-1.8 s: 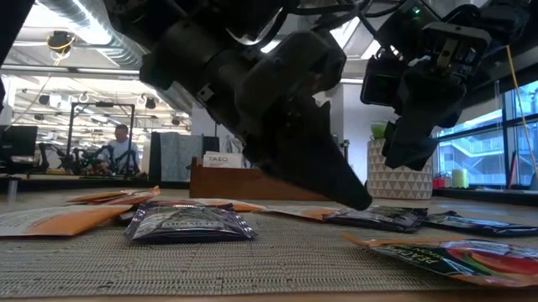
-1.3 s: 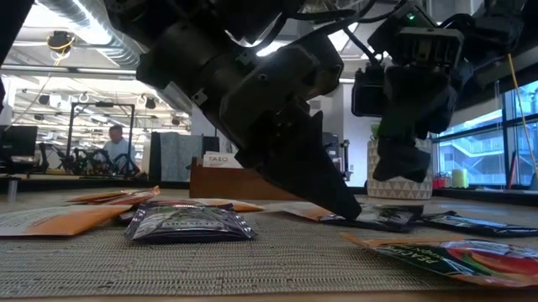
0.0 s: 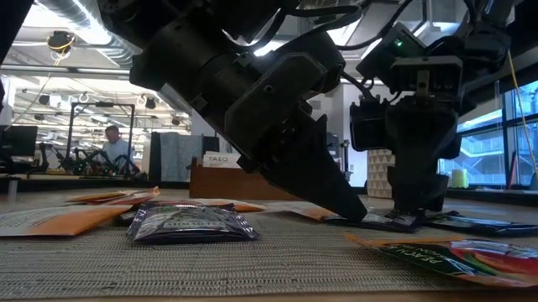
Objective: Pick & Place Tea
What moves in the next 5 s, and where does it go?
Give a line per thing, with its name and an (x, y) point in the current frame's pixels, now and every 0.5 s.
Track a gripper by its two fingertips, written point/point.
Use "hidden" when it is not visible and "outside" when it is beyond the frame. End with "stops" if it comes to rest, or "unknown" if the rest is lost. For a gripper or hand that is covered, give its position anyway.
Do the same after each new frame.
dark purple tea packet: (372, 220) (374, 218) (376, 217) (350, 185) (313, 140) (277, 117) (269, 149) (265, 165) (264, 171) stops
robot's left gripper: (352, 225)/(353, 226) (352, 225)/(353, 225) (353, 224)/(353, 225) (349, 202)/(350, 202) (304, 103)/(304, 102) (257, 34)/(257, 33) (245, 61)/(245, 60) (244, 62)/(244, 61) (242, 65)/(243, 64) (286, 45)/(286, 43) (404, 66)/(405, 64)
robot's right gripper: (402, 188)/(403, 216) (400, 184)/(402, 213) (395, 197)/(397, 210) (385, 194)/(385, 194) (320, 114)/(320, 114) (287, 103)/(287, 103) (278, 139)/(278, 139) (275, 148)/(274, 148) (277, 148)/(276, 147) (332, 112)/(330, 115) (385, 117)/(380, 123)

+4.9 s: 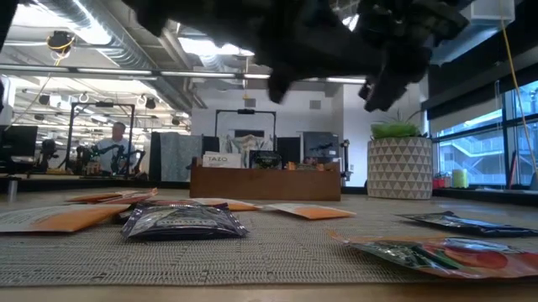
dark purple tea packet: (469, 225) (469, 225) (469, 225) (468, 224) (466, 223) (466, 221) (466, 220) (455, 212) (408, 177) (298, 92) (265, 139)
robot's left gripper: (379, 63)/(380, 62) (427, 94)/(428, 93) (491, 153)/(494, 152) (490, 189)/(492, 188) (472, 213)/(474, 212) (451, 226)/(453, 226) (447, 229)/(449, 229) (445, 230)/(447, 230) (400, 164)/(402, 164) (300, 40)/(301, 39) (255, 20)/(255, 19)
robot's right gripper: (371, 103)/(368, 110) (397, 119)/(388, 133) (418, 117)/(403, 136) (448, 145)/(428, 161) (467, 210)/(444, 219) (475, 205)/(450, 218) (459, 201)/(453, 206) (455, 203)/(455, 204) (410, 150)/(409, 150) (308, 78)/(308, 78) (276, 126)/(276, 126)

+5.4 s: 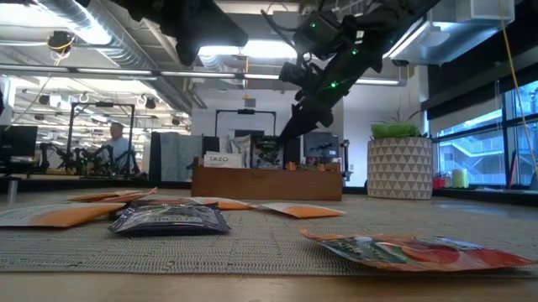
dark purple tea packet: (266, 157) (266, 169) (266, 171) (266, 171) hidden hidden hidden hidden hidden hidden hidden
robot's left gripper: (247, 41)/(247, 40) (247, 41)/(247, 40) (246, 75)/(247, 74) (278, 168)/(279, 167) (337, 213)/(338, 213) (335, 204)/(336, 204) (306, 188)/(308, 188) (309, 214)/(309, 214) (309, 217)/(310, 217) stops
robot's right gripper: (279, 145)/(279, 145) (280, 148)/(280, 147) (280, 135)/(280, 138) (285, 119)/(282, 128) (304, 140)/(297, 153) (312, 173)/(305, 186) (305, 171)/(298, 184) (299, 166)/(294, 180) (301, 177)/(300, 197) (294, 182)/(301, 202) (299, 183)/(305, 203)

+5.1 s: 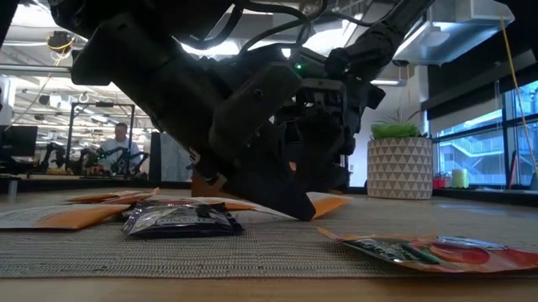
white and orange Tazo tea packet: (303, 206) (303, 203) (303, 199) (291, 181) (231, 102) (219, 112) (221, 143) (222, 167) (223, 174) stops
robot's left gripper: (308, 220)/(309, 220) (308, 220)/(309, 221) (308, 221)/(309, 221) (289, 187)/(290, 187) (226, 71)/(226, 70) (200, 19)/(200, 18) (196, 37)/(196, 36) (196, 37)/(196, 36) (201, 68)/(201, 67) (244, 158)/(245, 157) (228, 203)/(228, 203)
robot's right gripper: (297, 182)/(303, 202) (292, 174)/(297, 195) (291, 178)/(292, 183) (287, 165)/(287, 165) (232, 80)/(232, 80) (224, 107)/(224, 107) (226, 136)/(226, 136) (227, 138)/(230, 141) (239, 128)/(241, 139) (254, 140)/(254, 152) (261, 145)/(260, 157)

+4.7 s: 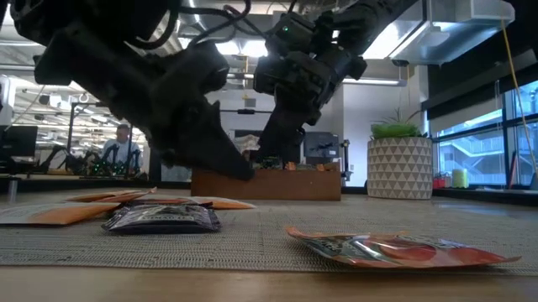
white and orange Tazo tea packet: (212, 203) (212, 203) (212, 202) (219, 200) (224, 199) (224, 199) (224, 199) (224, 199) (223, 197) (223, 193) (222, 192)
robot's left gripper: (252, 177)/(253, 176) (221, 212)/(221, 212) (231, 185)/(231, 185) (204, 220)/(204, 220) (207, 224)/(207, 224) (207, 224)/(207, 225) (206, 225)/(206, 225) (207, 224)/(207, 224) stops
robot's right gripper: (260, 144)/(260, 156) (254, 140)/(254, 152) (248, 139)/(251, 152) (246, 139)/(250, 152) (243, 159)/(254, 175) (235, 164)/(246, 180) (246, 164)/(257, 173) (238, 188)/(253, 199) (216, 171)/(232, 190) (220, 171)/(230, 184) (225, 175)/(226, 177)

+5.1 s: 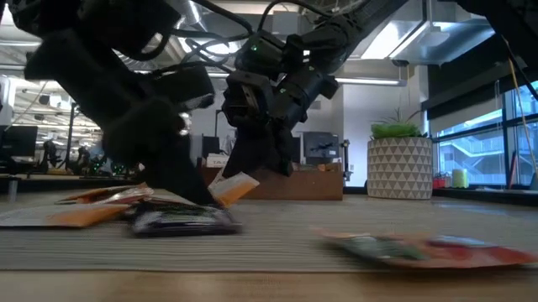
white and orange Tazo tea packet: (221, 192) (222, 113) (226, 129) (224, 140) (223, 147) (223, 151) (224, 156) (225, 167) (225, 174) stops
robot's left gripper: (210, 211)/(210, 211) (225, 103)/(225, 102) (215, 98)/(215, 97) (215, 101)/(215, 100) (215, 100)/(215, 100) (214, 101)/(214, 101) (214, 101)/(214, 101) (213, 101)/(214, 101) (205, 101)/(205, 100) (196, 121)/(196, 119) (149, 198)/(149, 197)
robot's right gripper: (226, 175)/(226, 176) (223, 96)/(223, 96) (229, 111)/(229, 112) (231, 124)/(231, 124) (227, 133)/(227, 133) (223, 137)/(223, 137) (224, 139)/(225, 139) (224, 135)/(232, 139) (263, 116)/(266, 128) (257, 99)/(256, 120) (243, 139)/(244, 163)

